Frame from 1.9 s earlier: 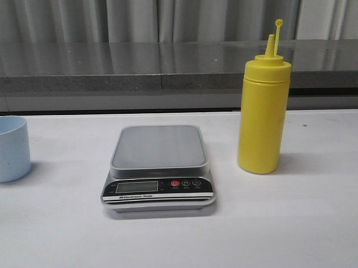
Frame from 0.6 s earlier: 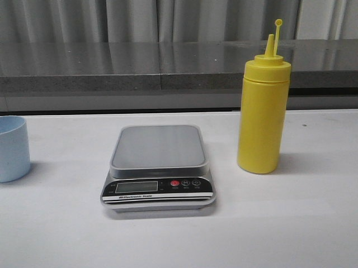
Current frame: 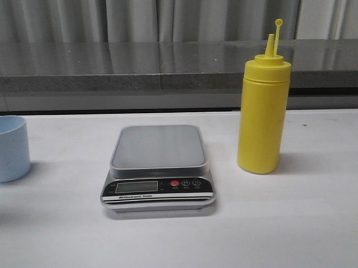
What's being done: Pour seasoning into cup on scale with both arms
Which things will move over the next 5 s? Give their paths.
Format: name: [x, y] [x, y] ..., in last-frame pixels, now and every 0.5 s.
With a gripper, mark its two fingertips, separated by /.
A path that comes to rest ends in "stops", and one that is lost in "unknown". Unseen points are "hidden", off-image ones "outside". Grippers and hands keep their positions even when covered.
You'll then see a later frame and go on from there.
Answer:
light blue cup: [3, 149] [3, 149] [3, 149] [3, 149] [8, 146] [19, 101] [80, 72] [127, 89] [145, 103] [148, 111] [151, 119]
robot's left gripper: outside outside outside outside outside outside [43, 55]/[45, 55] [112, 76]/[114, 76] [132, 97]/[133, 97] [133, 106]/[134, 106] [130, 103]/[140, 103]

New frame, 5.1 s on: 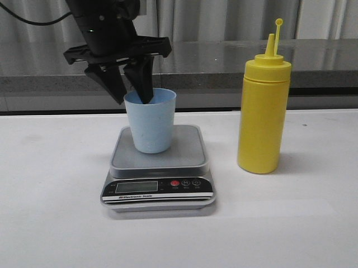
robot's left gripper: [126, 100]/[145, 100] [114, 80]/[143, 81] [25, 14]/[58, 13] outside stops

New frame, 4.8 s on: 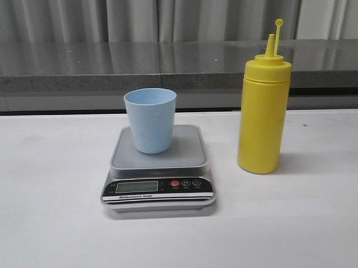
yellow squeeze bottle: [263, 109] [263, 109] [263, 109] [263, 109] [263, 109] [264, 109] [265, 109] [266, 109] [266, 109] [266, 100] [261, 86]
robot's right gripper: outside [337, 95]/[338, 95] [296, 109]/[333, 102] [274, 122]/[308, 114] [265, 122]/[298, 115] [256, 119]/[288, 113] [248, 110]/[279, 104] [246, 123]/[276, 116] [247, 122]/[274, 116] [246, 114]/[273, 103] [248, 118]/[267, 96]

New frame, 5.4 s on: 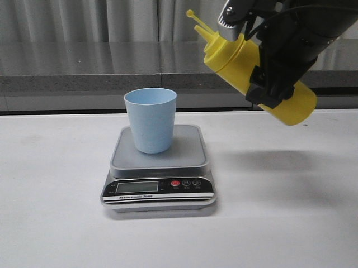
yellow squeeze bottle: [256, 75] [241, 77] [231, 66] [223, 59] [221, 56] [223, 53] [229, 38] [246, 30] [264, 34] [277, 48] [279, 66]
robot's right gripper: [250, 99]/[261, 72] [244, 94]/[243, 63] [237, 86]/[232, 56] [229, 75]/[219, 44] [230, 70]/[215, 40] [230, 67]/[216, 37] [218, 61]/[225, 29] [236, 42]/[254, 15] [249, 52]/[273, 37] [257, 63]/[281, 55] [275, 77]/[302, 69]

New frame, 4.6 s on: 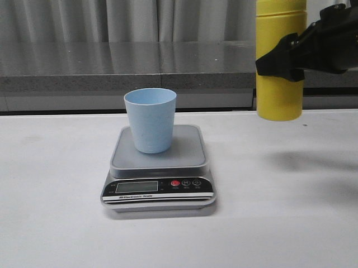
yellow squeeze bottle: [281, 51] [279, 70] [271, 88] [260, 103] [257, 111] stops
robot's right gripper: [261, 67]/[285, 60] [276, 78]/[303, 69] [250, 107]/[275, 99] [241, 121]/[265, 113] [239, 125]/[262, 117] [238, 125]/[262, 116] [238, 128]/[263, 119] [241, 131]/[266, 122] [249, 135]/[275, 128] [283, 148]/[312, 142] [318, 99]/[353, 94]

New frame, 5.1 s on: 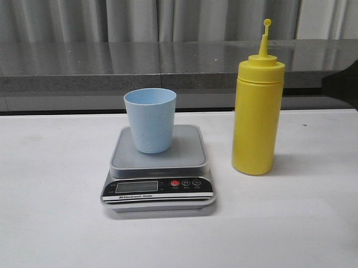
robot's right gripper: [329, 90]/outside outside outside stops

